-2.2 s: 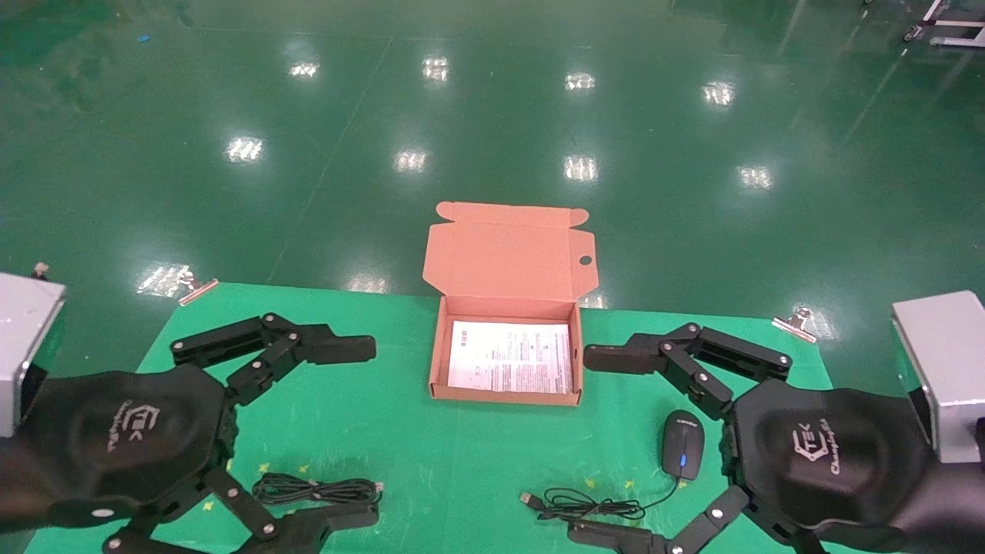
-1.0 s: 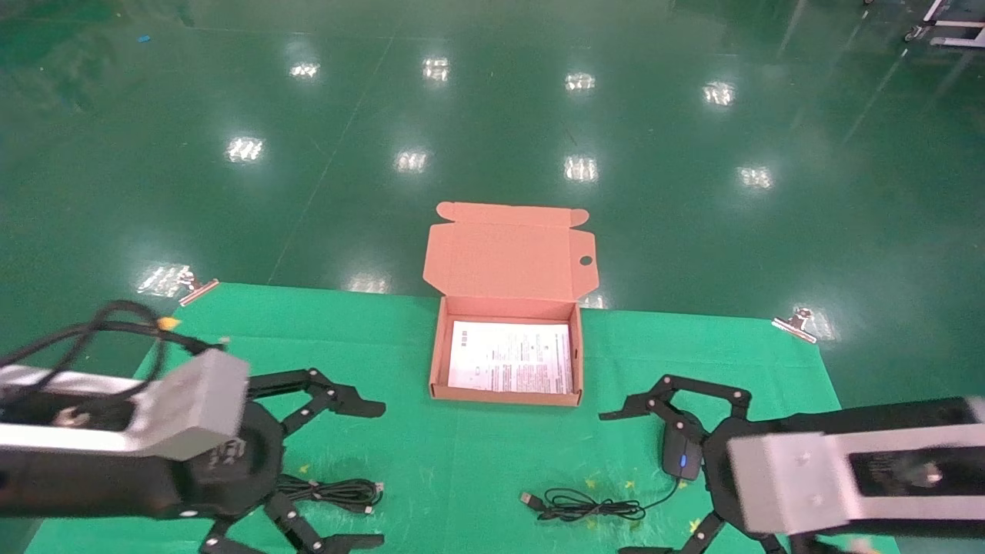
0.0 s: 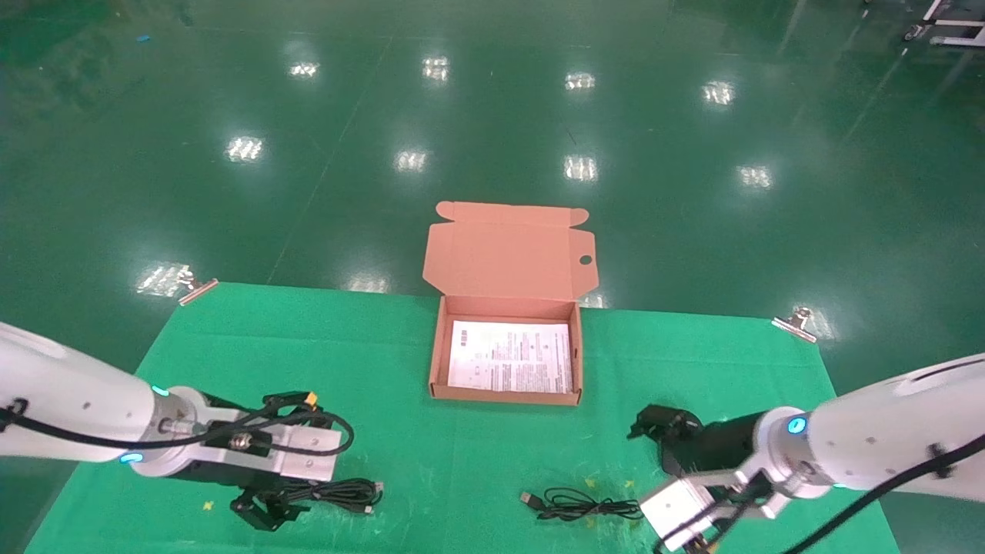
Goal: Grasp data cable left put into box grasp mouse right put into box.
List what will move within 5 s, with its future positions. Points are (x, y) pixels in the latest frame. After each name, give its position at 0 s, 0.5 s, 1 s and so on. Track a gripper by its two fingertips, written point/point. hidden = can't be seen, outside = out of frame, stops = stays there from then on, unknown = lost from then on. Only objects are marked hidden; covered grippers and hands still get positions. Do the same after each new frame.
coiled black data cable: (317, 491) (317, 491) (317, 491) (317, 491) (317, 491) (318, 491) (319, 491) (308, 428) (314, 277) (332, 165) (331, 142)
black wired mouse: (682, 445) (682, 445) (682, 445) (682, 445) (682, 445) (682, 445) (682, 445) (689, 418) (632, 275) (552, 175) (526, 162)
robot's left gripper: (295, 516)/(314, 447) (295, 518)/(307, 455) (303, 524)/(310, 463) (303, 532)/(307, 471) (305, 528)/(309, 474) (308, 518)/(311, 484) (310, 507)/(311, 496) (303, 449)/(304, 440) (297, 289)/(296, 280) (323, 170)/(321, 160) (313, 155)/(311, 146)
robot's right gripper: (675, 511)/(634, 454) (651, 533)/(620, 471) outside/(608, 491) (622, 547)/(601, 485) (619, 543)/(601, 488) (613, 532)/(602, 499) (608, 520)/(605, 509) (636, 436)/(635, 431) (629, 213)/(630, 208) (522, 63)/(523, 56) (493, 57)/(493, 50)

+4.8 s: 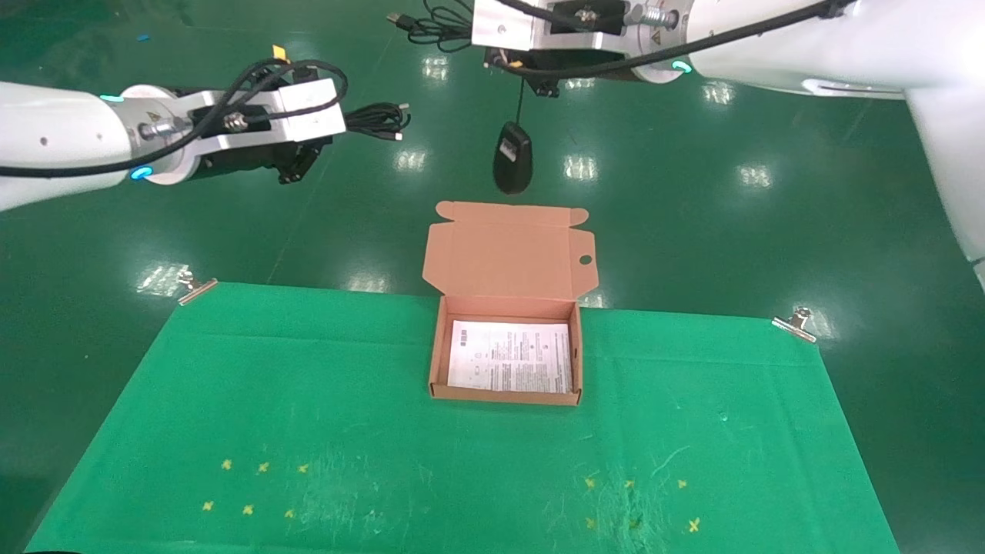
coiled black data cable: (340, 125) (310, 164) (285, 183) (285, 183) (285, 183) (285, 183) (367, 206) (499, 257) (536, 322) (522, 337) (520, 343)
black wired mouse: (512, 157) (518, 197) (491, 267) (477, 323) (482, 368) (480, 366) (489, 371) stops
robot's left gripper: (322, 146)/(319, 137) (287, 182)/(285, 173) (262, 196)/(260, 187) (261, 196)/(259, 187) (261, 196)/(259, 188) (269, 195)/(267, 186) (355, 219)/(353, 210) (473, 267)/(473, 260) (514, 321)/(515, 314) (508, 337)/(509, 330) (504, 334)/(505, 324)
robot's right gripper: (496, 46)/(497, 40) (485, 103)/(485, 97) (459, 191)/(459, 186) (447, 259)/(447, 254) (481, 326)/(482, 322) (498, 336)/(499, 330) (533, 298)/(538, 281) (633, 275)/(646, 234) (685, 285)/(706, 226) (702, 289)/(726, 227) (702, 280)/(726, 216)

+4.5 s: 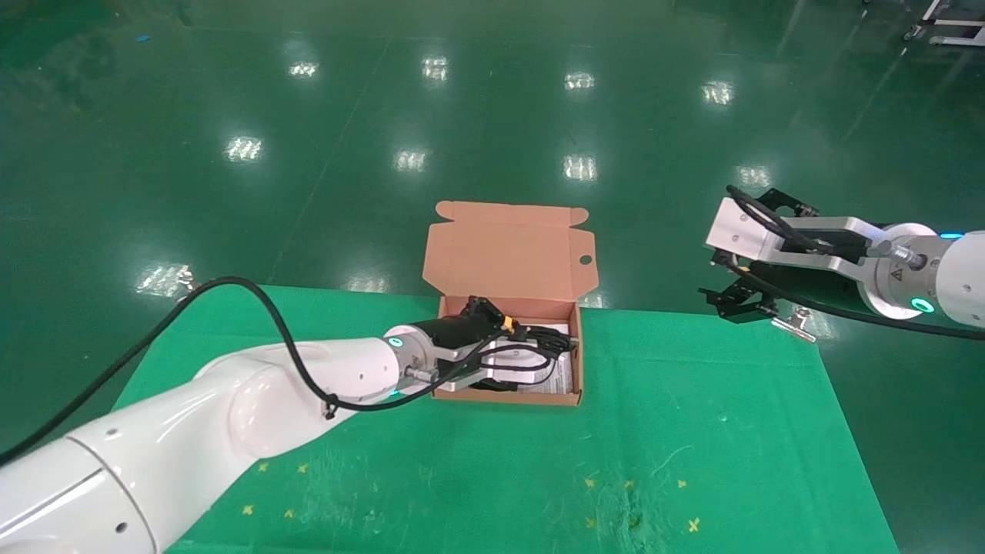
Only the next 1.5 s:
robot's left gripper: (508, 337)/(509, 330) (504, 334)/(505, 324) (490, 269)/(488, 242) (483, 309)/(469, 260)
robot's right gripper: (702, 289)/(726, 227) (702, 280)/(726, 216) (721, 243)/(741, 173) (684, 319)/(701, 253)

